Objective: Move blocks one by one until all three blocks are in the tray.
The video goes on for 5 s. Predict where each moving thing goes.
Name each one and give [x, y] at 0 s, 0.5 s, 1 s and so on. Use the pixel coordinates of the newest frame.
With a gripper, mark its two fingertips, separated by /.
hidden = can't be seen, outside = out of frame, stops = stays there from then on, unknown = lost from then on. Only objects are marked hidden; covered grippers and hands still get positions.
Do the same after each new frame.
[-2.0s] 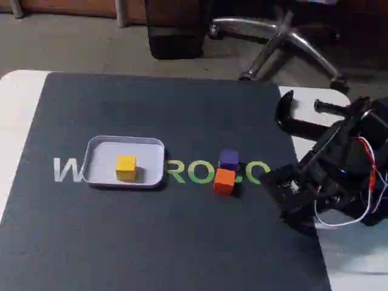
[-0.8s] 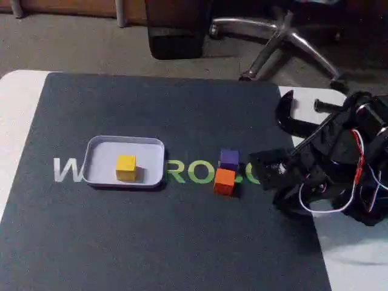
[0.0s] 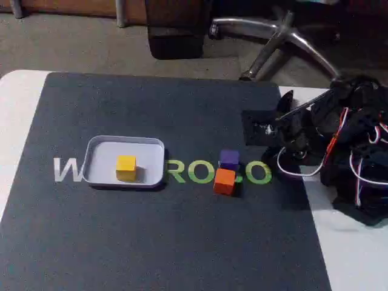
orange cube: [224, 182] [224, 182] [224, 182] [224, 182] [224, 182] [224, 182] [224, 182] [224, 182] [223, 181] [182, 164] [153, 156]
gripper: [264, 164]/[264, 164] [251, 161]/[251, 161] [269, 152]/[269, 152] [247, 158]/[247, 158] [223, 165]/[222, 174] [232, 163]/[233, 177] [229, 166]/[232, 183] [227, 170]/[230, 188] [222, 176]/[224, 191] [189, 164]/[186, 176] [154, 152]/[144, 162]

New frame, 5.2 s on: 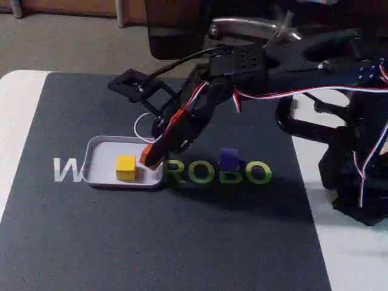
orange cube: [152, 157] [141, 170] stops
purple cube: [229, 161] [229, 161] [229, 161] [229, 160] [228, 156] [227, 152] [219, 149] [184, 149] [149, 150] [136, 139] [137, 140]
gripper: [155, 153]/[146, 164] [157, 154]/[141, 176] [186, 131]/[179, 159] [223, 127]/[228, 157] [224, 138]/[230, 165] [222, 143]/[227, 168] [212, 147]/[214, 159] [199, 149]/[199, 162] [146, 144]/[137, 154] [134, 132]/[122, 140] [135, 134]/[123, 141]

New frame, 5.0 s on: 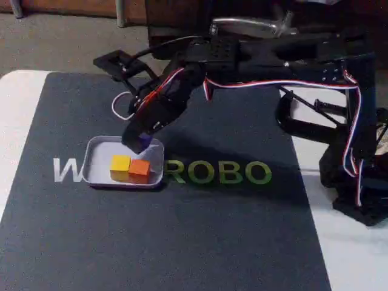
purple cube: [137, 139] [138, 141] [134, 150] stops
gripper: [134, 133]/[123, 141] [135, 134]/[123, 142] [143, 137]/[128, 150] [158, 118]/[146, 136] [198, 121]/[194, 146] [231, 132]/[232, 146] [249, 156]/[250, 157] [264, 177]/[265, 178] [266, 183]/[266, 184] stops

